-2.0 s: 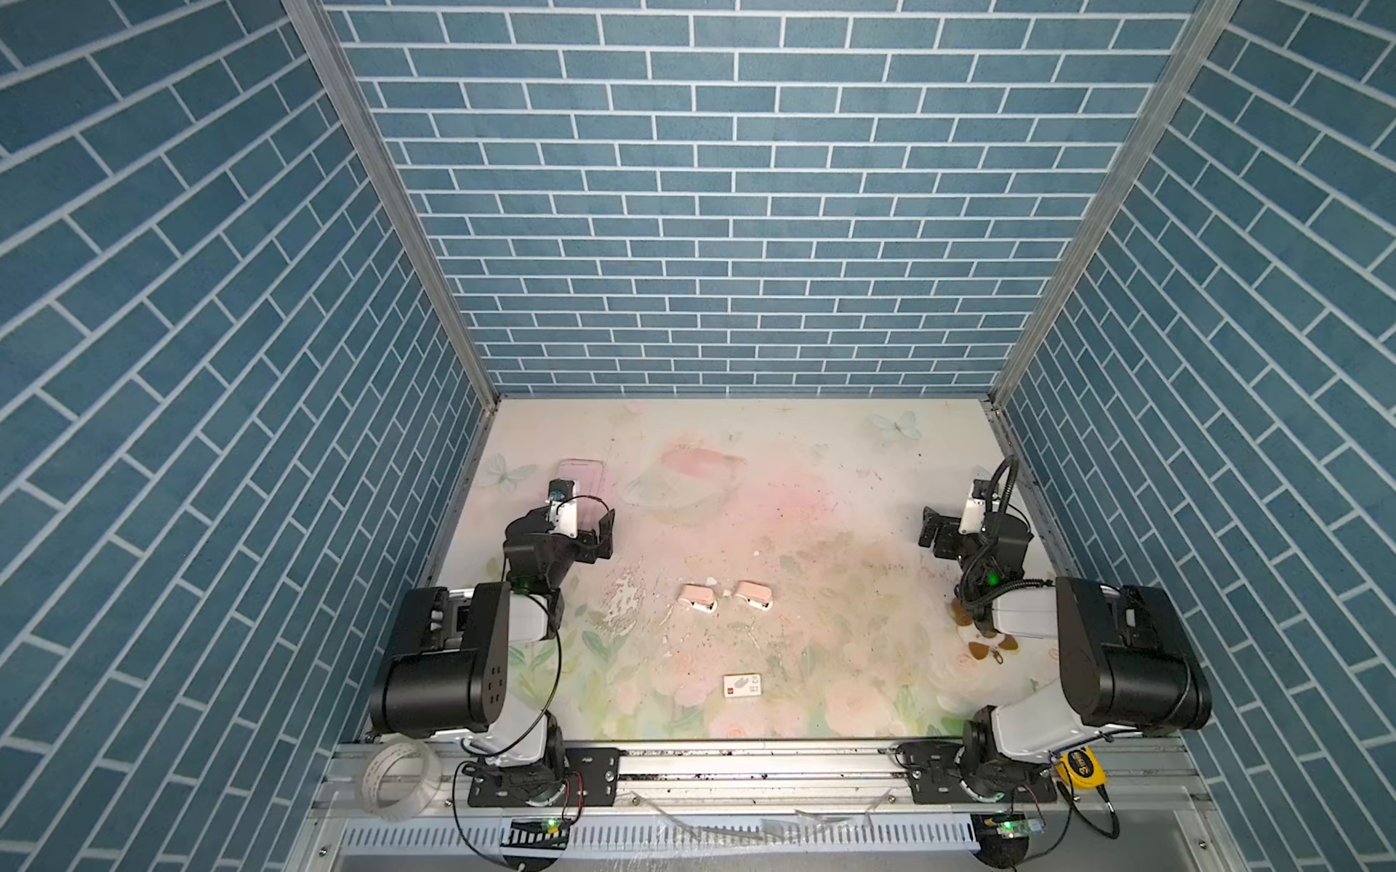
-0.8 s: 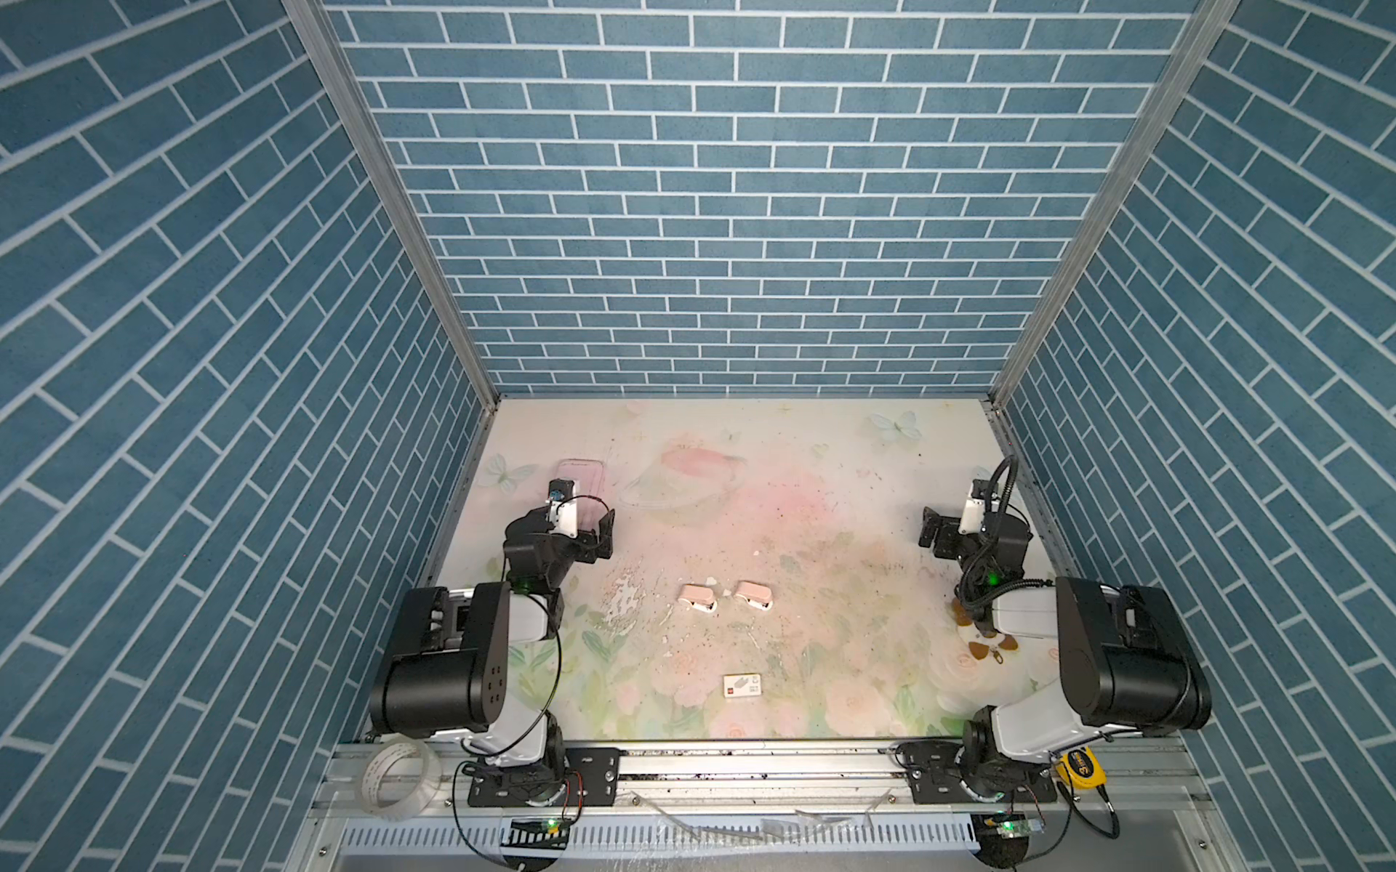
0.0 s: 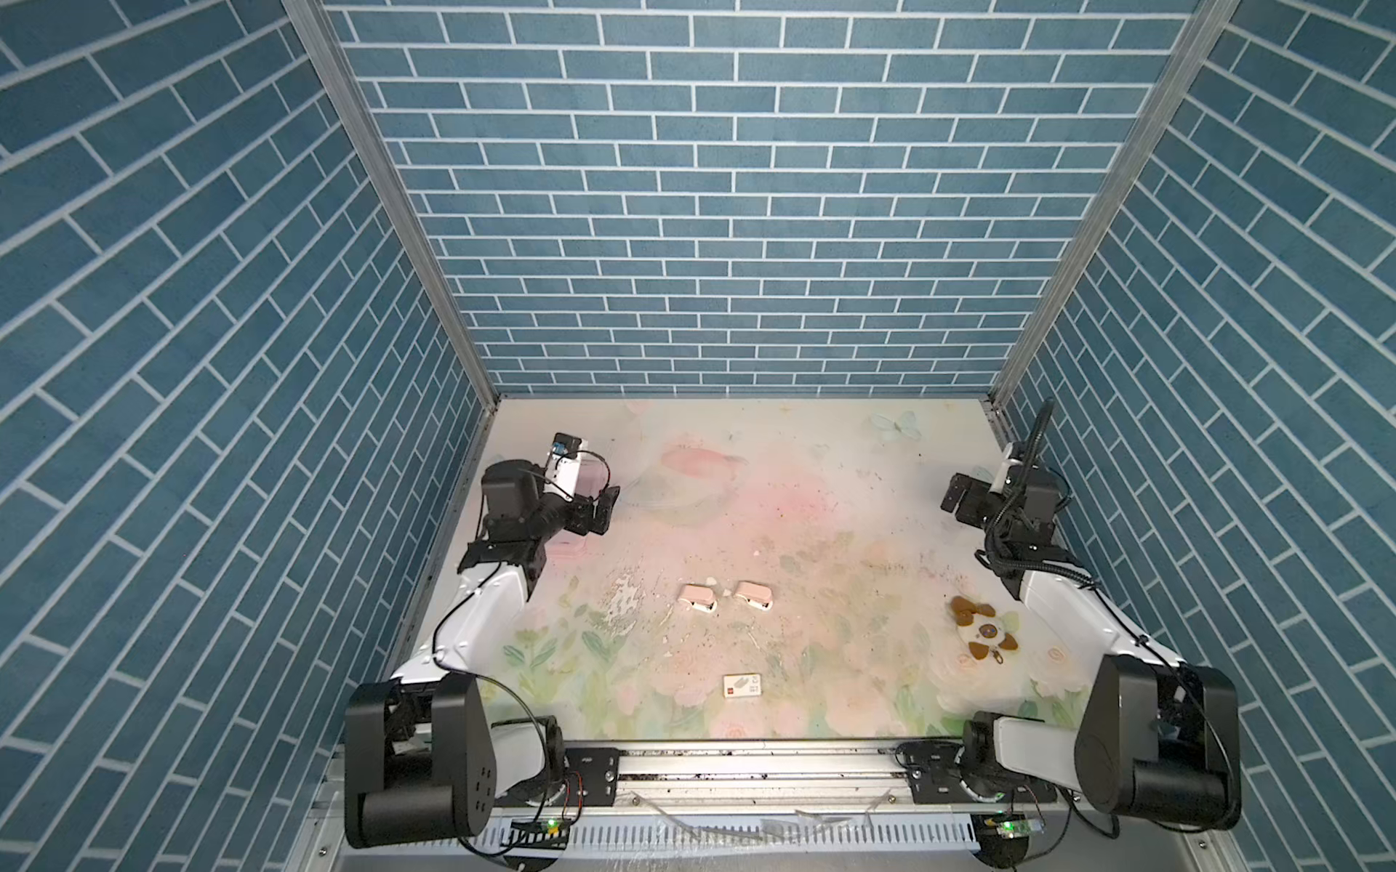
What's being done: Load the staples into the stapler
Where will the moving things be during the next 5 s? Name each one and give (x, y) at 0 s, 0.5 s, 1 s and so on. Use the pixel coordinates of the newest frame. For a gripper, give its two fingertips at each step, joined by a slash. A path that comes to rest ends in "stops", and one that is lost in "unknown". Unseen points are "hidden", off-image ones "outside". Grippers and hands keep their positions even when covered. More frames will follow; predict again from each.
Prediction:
robot's left gripper: (567, 472)/(617, 489) (659, 566)/(674, 625) (705, 643)/(701, 698) (727, 648)/(728, 696) (749, 643)/(751, 687) (726, 660)/(723, 705) (734, 667)/(733, 703) (742, 671)/(742, 694) (770, 657)/(770, 677) (772, 654)/(774, 690) (774, 652)/(776, 690)
robot's right gripper: (954, 479)/(1007, 497) (910, 521)/(946, 540) (871, 564)/(895, 582) (871, 591)/(889, 610) (874, 592)/(891, 610) (872, 596)/(890, 615) (874, 595)/(891, 612) (875, 595)/(891, 611) (878, 602)/(896, 619) (870, 607)/(887, 625) (859, 614)/(872, 630)

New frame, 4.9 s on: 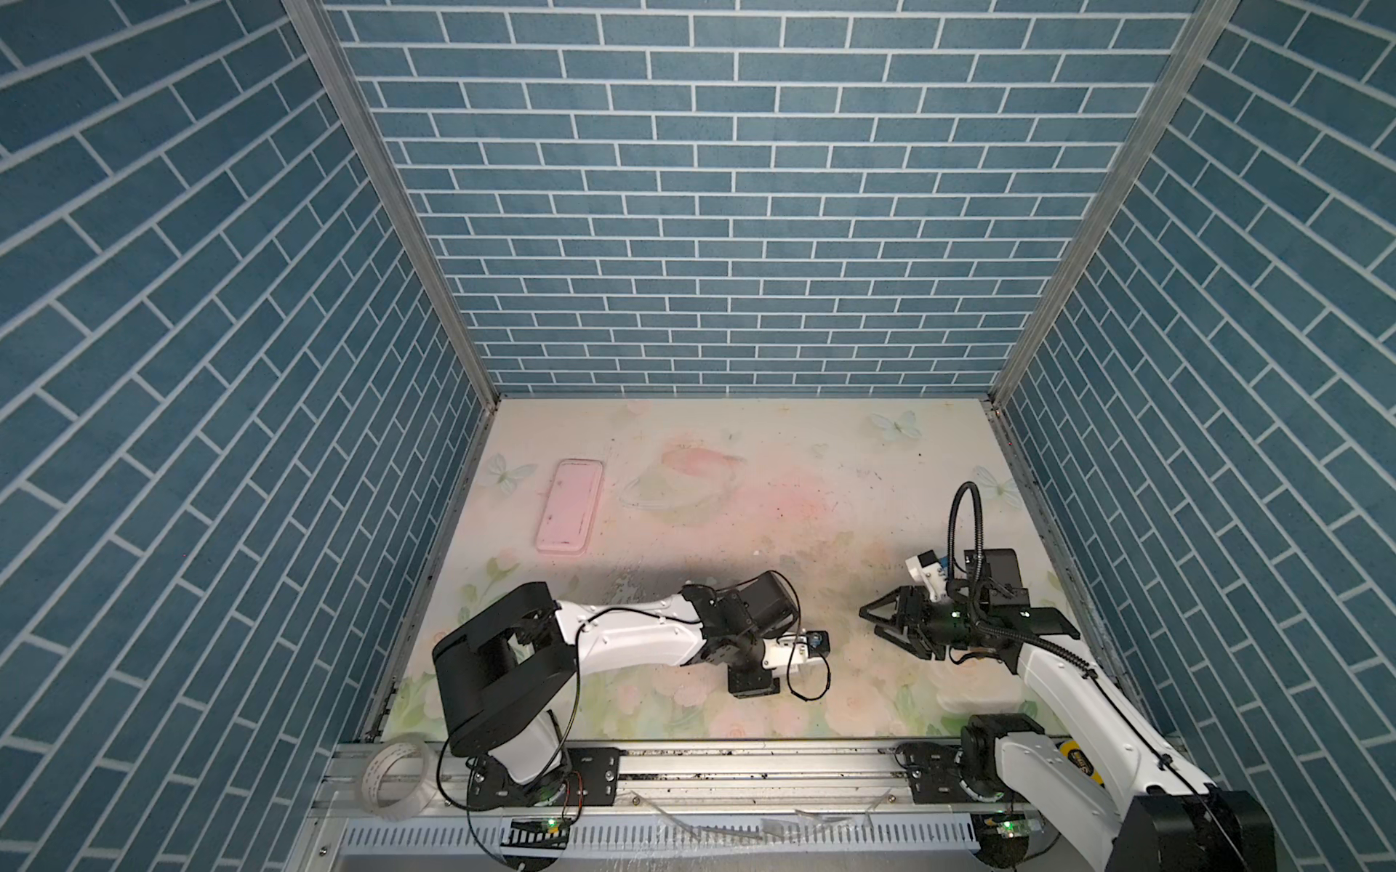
robot's right gripper: (860, 613)/(874, 629) (850, 620)/(863, 636) (833, 628)/(845, 640) (814, 640)/(826, 651) (804, 647)/(815, 658) (799, 654)/(810, 664) stops

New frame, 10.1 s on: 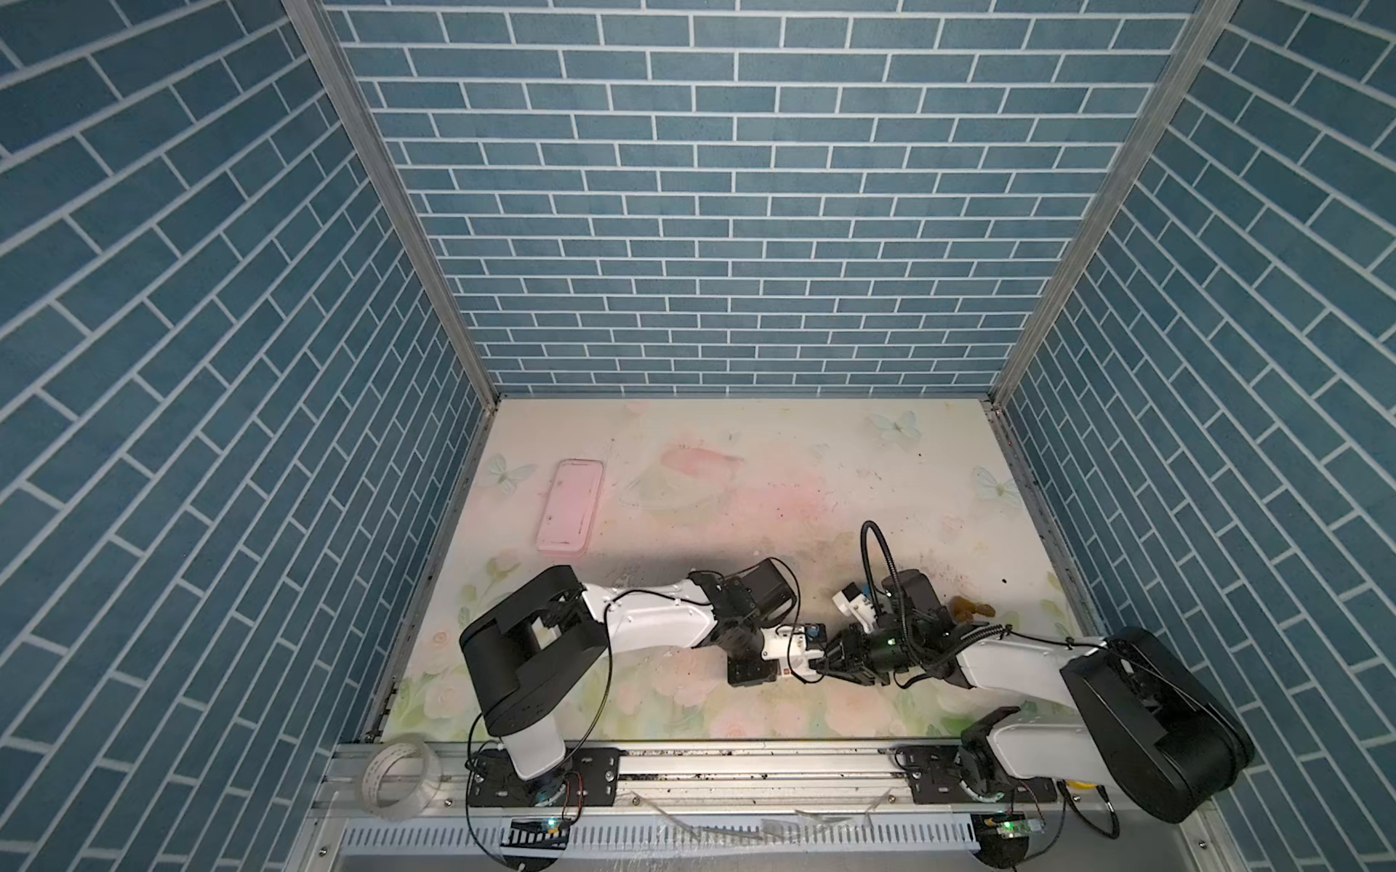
small white staple box: (796, 665) (796, 665) (796, 665) (796, 665) (797, 665) (800, 665) (813, 663) (826, 663) stops
robot's left gripper: (771, 665)/(771, 680) (772, 664)/(773, 679) (772, 664)/(773, 679) (772, 664)/(773, 679) (773, 664)/(774, 679) (773, 664)/(774, 679) (773, 664)/(774, 679) (773, 664)/(773, 679) (771, 660)/(772, 684) (776, 646)/(775, 684) (751, 583)/(751, 620)
robot's right gripper: (810, 664)/(817, 668) (811, 663)/(814, 665) (814, 666)/(815, 667) (813, 664)/(815, 666) (813, 665)/(814, 666) (817, 665)/(817, 665) (830, 661)/(830, 661) (844, 664)/(844, 664) (846, 654)/(854, 659) (854, 635)/(865, 641) (850, 616)/(862, 622)

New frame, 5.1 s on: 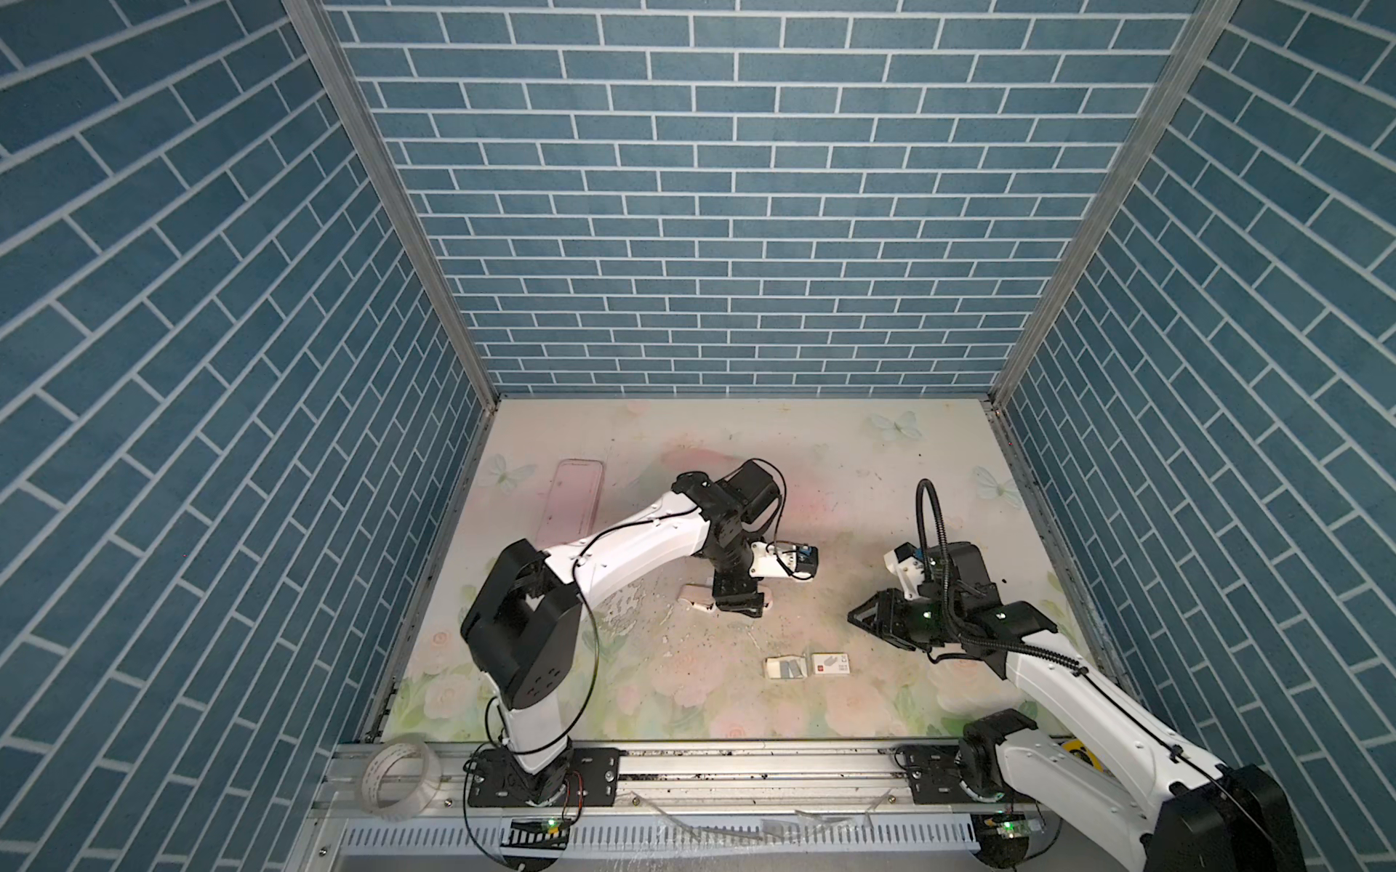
small pink stapler: (753, 593) (753, 593) (753, 593) (753, 593) (753, 593) (767, 591) (793, 592) (803, 591) (805, 589) (803, 580) (801, 564)
robot's left gripper: (758, 579)/(757, 615) (760, 571)/(758, 606) (763, 582)/(759, 612) (761, 589)/(759, 606) (762, 592)/(760, 604) (777, 581)/(777, 594) (799, 583)/(799, 596) (813, 580)/(814, 593) (813, 578)/(814, 592) (812, 567)/(814, 581) (811, 544)/(814, 558)
robot's right gripper: (849, 617)/(862, 623) (872, 594)/(884, 602) (871, 603)/(881, 610) (870, 606)/(878, 612) (862, 610)/(870, 616) (841, 591)/(848, 600) (826, 589)/(832, 599) (821, 594)/(825, 601) (820, 589)/(822, 591) (819, 581)/(820, 583) (820, 564)/(820, 566)

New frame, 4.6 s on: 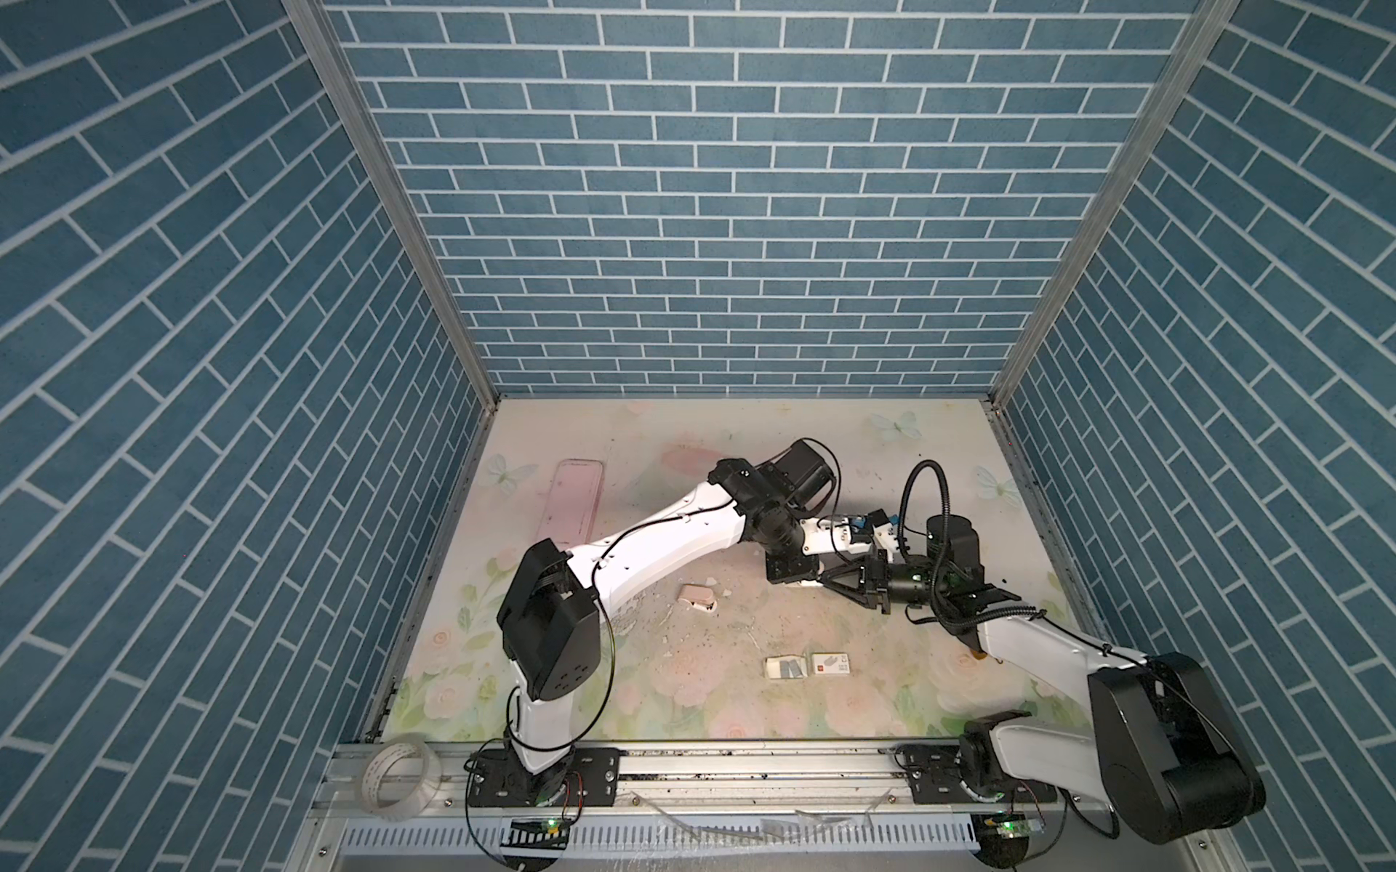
small pink stapler: (803, 578) (800, 560) (800, 548) (799, 541) (797, 537) (790, 532) (783, 529) (777, 528) (772, 526) (770, 525) hidden
robot's left gripper: (812, 564)/(814, 577) (812, 541)/(814, 555) (815, 526)/(818, 539) (812, 520)/(816, 533) (809, 517)/(812, 531) (802, 510)/(805, 525) (794, 507)/(798, 522) (788, 509)/(792, 525) (786, 507)/(789, 523) (786, 501)/(790, 516) (832, 472)/(835, 490)
robot's right gripper: (819, 579)/(820, 580) (820, 561)/(821, 563) (822, 547)/(823, 548) (820, 541)/(820, 542) (815, 538)/(815, 539) (807, 532)/(807, 533) (797, 528)/(797, 529) (789, 531)/(789, 533) (784, 530)/(784, 531) (775, 527)/(775, 528) (769, 535)/(769, 536)

